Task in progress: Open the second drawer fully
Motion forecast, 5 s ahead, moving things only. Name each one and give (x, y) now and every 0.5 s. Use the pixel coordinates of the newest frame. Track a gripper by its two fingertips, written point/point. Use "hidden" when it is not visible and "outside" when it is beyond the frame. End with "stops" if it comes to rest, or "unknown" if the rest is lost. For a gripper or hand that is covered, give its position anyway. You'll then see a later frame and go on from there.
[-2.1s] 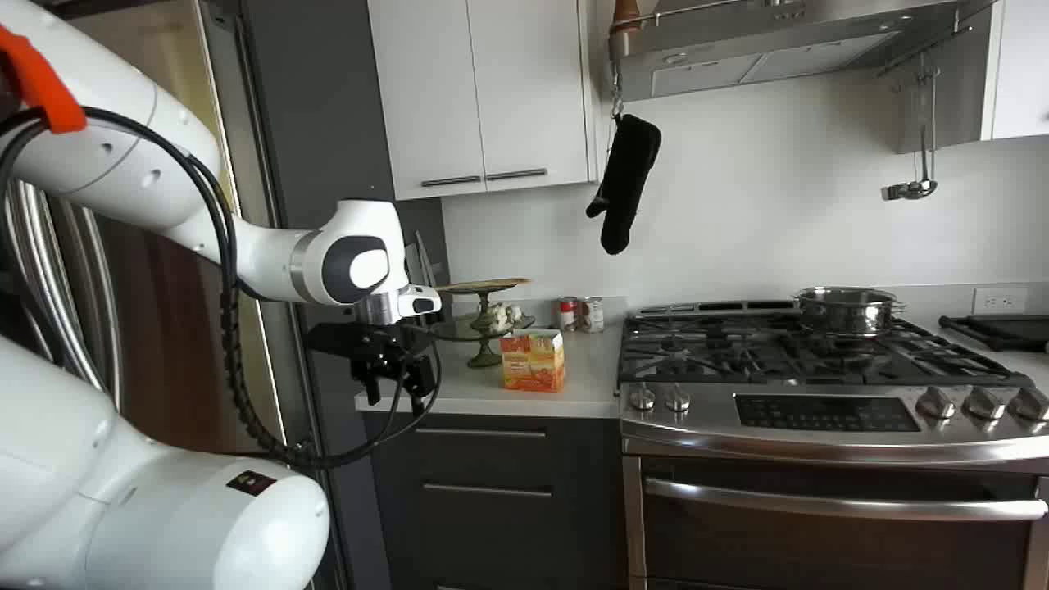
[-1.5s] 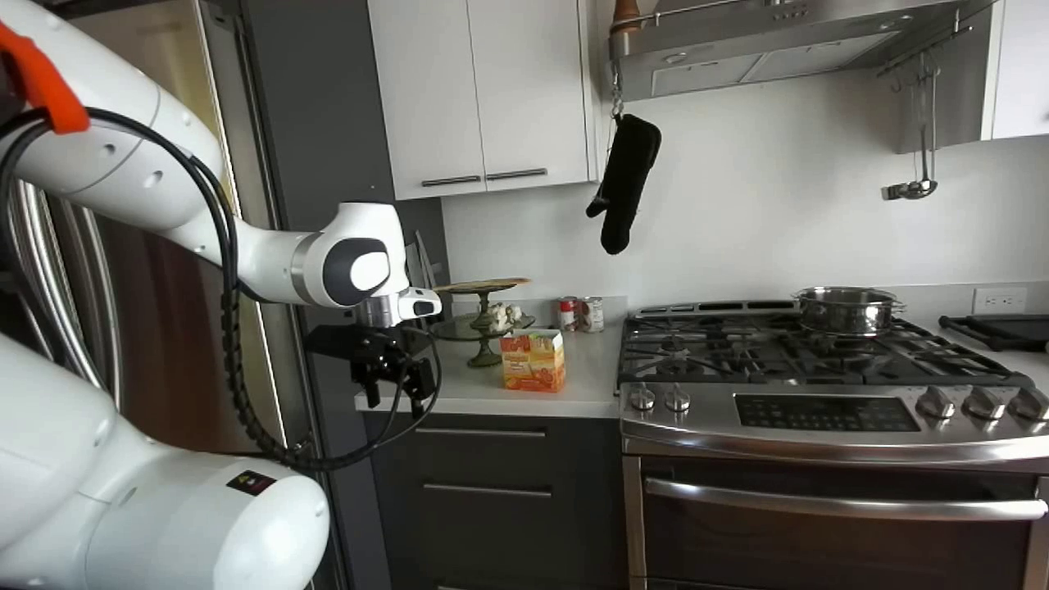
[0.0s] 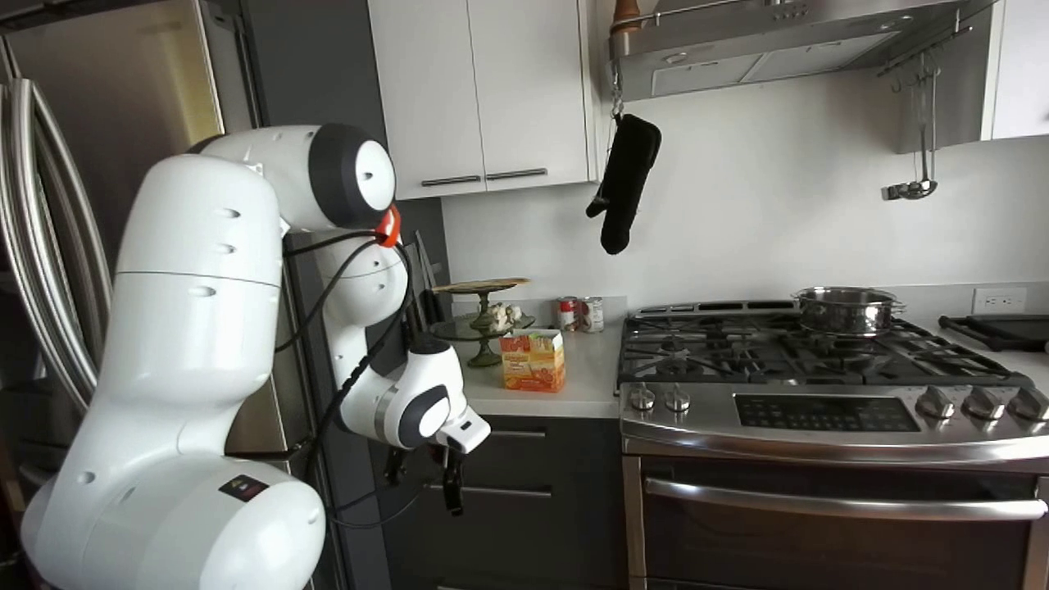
gripper: (460, 513)/(459, 479) (470, 525)/(470, 490) (490, 525)/(492, 489) (498, 528)/(501, 490) (499, 520)/(501, 483) (503, 518)/(506, 480) (508, 522)/(511, 485) (511, 527)/(513, 491) (509, 530)/(513, 495) (510, 515)/(513, 493) (509, 505)/(510, 498)

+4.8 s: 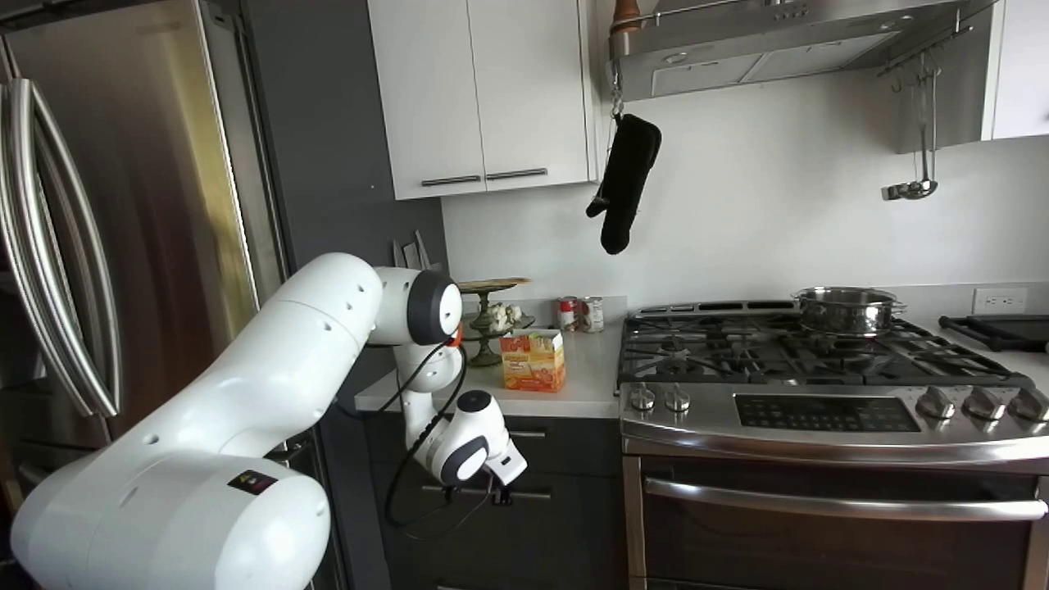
dark gray drawer with metal handle: (497, 520) (491, 526) (486, 533) (479, 539) (474, 542) (472, 543) stops
gripper: (511, 504)/(512, 494) (506, 512)/(507, 504) (481, 554)/(485, 541) outside/(433, 580) (429, 569)/(442, 528) (452, 518)/(454, 481) (452, 514)/(451, 478) (421, 530)/(407, 500) (423, 583)/(396, 557) outside/(421, 584) outside

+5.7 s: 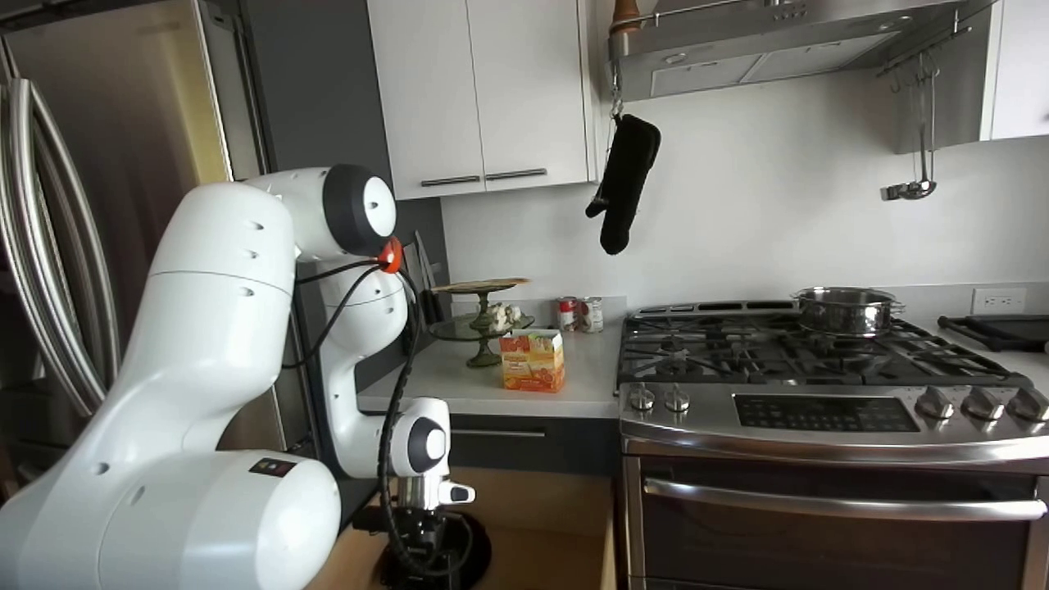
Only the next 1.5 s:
gripper: outside outside (461, 548)/(429, 534) (454, 520)/(422, 506)

